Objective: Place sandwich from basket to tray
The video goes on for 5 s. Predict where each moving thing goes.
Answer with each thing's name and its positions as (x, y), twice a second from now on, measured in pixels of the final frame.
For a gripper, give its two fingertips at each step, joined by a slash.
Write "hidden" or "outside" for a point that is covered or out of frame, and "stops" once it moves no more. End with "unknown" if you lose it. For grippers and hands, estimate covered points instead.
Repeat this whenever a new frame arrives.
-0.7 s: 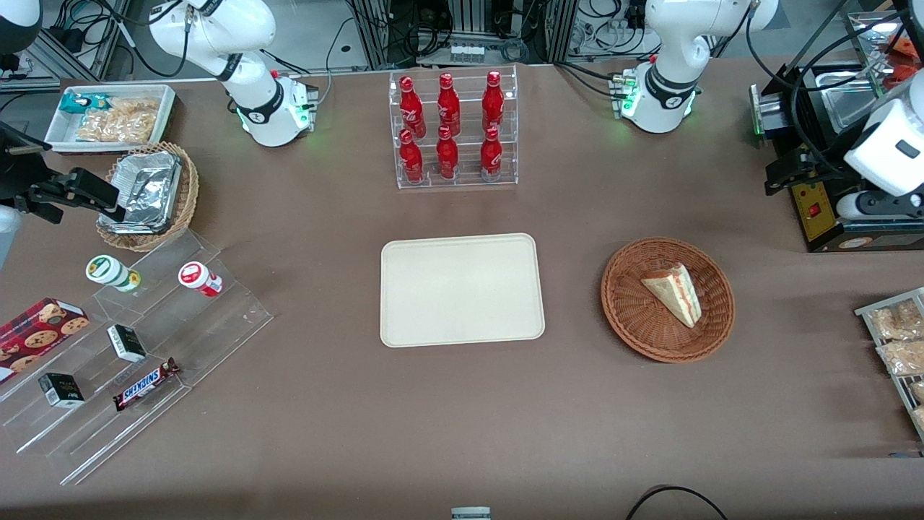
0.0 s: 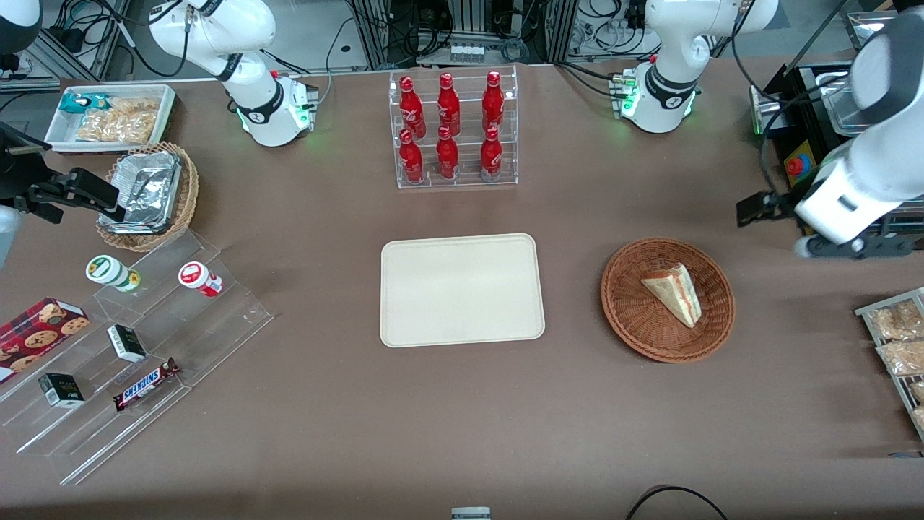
triangular sandwich: (674, 293) (674, 293) (674, 293) (674, 293) (674, 293) (674, 293) (668, 296) (637, 300) (557, 302) (501, 299) (477, 292)
gripper: (742, 221)/(797, 220) (705, 257)/(751, 257) (683, 275)/(723, 267) (668, 290)/(698, 267) (667, 290)/(694, 265) (658, 294)/(679, 270) (664, 292)/(671, 283) (633, 284)/(640, 280) (548, 287)/(555, 285) (491, 281)/(497, 279) (471, 281)/(477, 279)

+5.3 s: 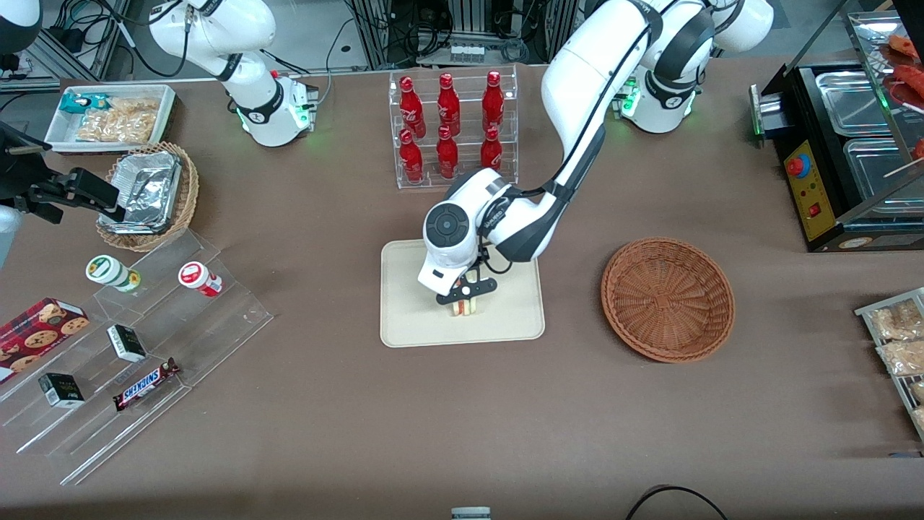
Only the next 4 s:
gripper: (458, 271)/(465, 269) (454, 273)/(467, 269) (435, 278)/(472, 268) (445, 273)/(486, 260) (510, 280)/(551, 261) (585, 274)/(629, 260) (652, 259)/(699, 249) (692, 229)/(741, 223) (746, 197)/(799, 197)

